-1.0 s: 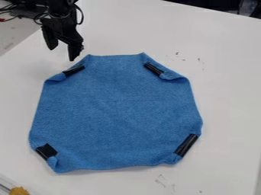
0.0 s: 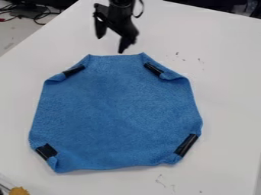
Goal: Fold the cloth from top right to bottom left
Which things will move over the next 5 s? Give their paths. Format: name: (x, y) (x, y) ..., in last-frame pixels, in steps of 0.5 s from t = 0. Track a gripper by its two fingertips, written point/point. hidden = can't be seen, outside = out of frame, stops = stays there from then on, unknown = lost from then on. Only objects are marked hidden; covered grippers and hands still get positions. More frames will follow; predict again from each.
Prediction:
blue cloth with taped corners: (114, 114) (114, 114) (114, 114) (114, 114) (114, 113) (114, 112) (116, 107) (110, 111) (105, 121) stops
black robot gripper: (99, 38)/(120, 53) (127, 44)/(148, 56) (135, 52)/(156, 63) (141, 59)/(160, 68) (143, 62)/(154, 68) (146, 61)/(150, 63) (144, 48)/(148, 50) (118, 54)/(123, 56) (84, 73)/(89, 75) (78, 80)/(90, 83) (72, 86)/(90, 91)

